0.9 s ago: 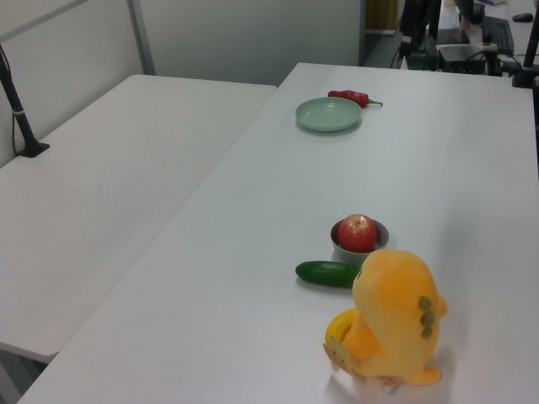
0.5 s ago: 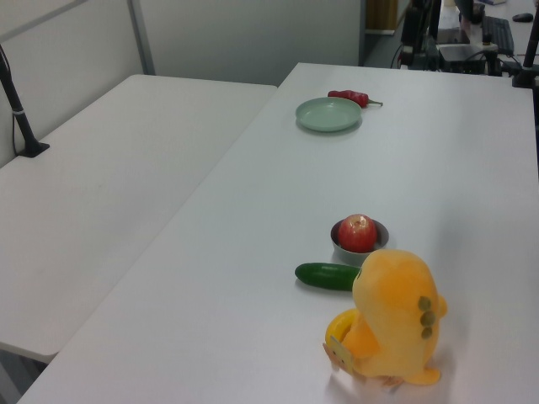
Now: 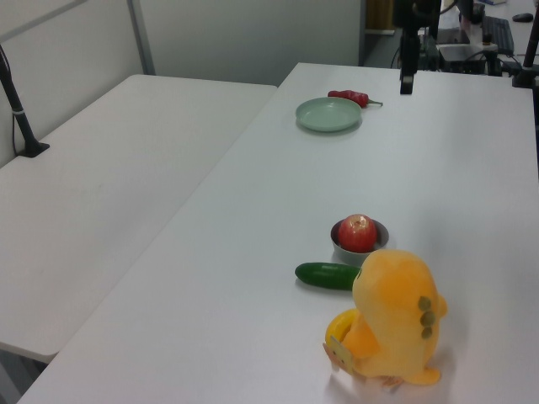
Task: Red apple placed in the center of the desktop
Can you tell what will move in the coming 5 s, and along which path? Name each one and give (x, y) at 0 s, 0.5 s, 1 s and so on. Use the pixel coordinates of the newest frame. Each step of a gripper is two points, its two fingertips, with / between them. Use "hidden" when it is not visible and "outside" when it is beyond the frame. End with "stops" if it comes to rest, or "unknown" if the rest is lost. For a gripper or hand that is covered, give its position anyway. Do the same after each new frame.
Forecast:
red apple: (357, 234) (357, 234) (357, 234) (357, 234) (357, 234) (357, 234) (355, 234) (355, 234) (356, 209) (362, 158) (364, 141)
gripper: (404, 82)/(405, 95) (374, 118)/(383, 134) (356, 165)/(370, 185) (353, 197)/(370, 219) (352, 212)/(369, 235) (351, 216)/(369, 238) (353, 220)/(366, 237) (353, 220)/(366, 237) (353, 197)/(367, 214) (361, 147)/(372, 162) (364, 130)/(373, 145)

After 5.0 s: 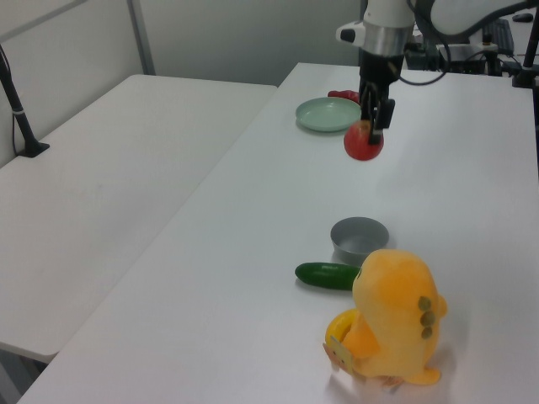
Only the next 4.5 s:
red apple: (364, 140) (372, 114) (379, 130) (386, 156) (385, 160) stops
gripper: (364, 128)/(372, 143) (373, 101)/(379, 114) (383, 119)/(388, 131) (388, 145)/(392, 158) (387, 150)/(391, 163) (389, 150)/(395, 167) (389, 145)/(394, 163) (403, 79)/(408, 94) (425, 47)/(419, 60) (408, 57)/(400, 70)

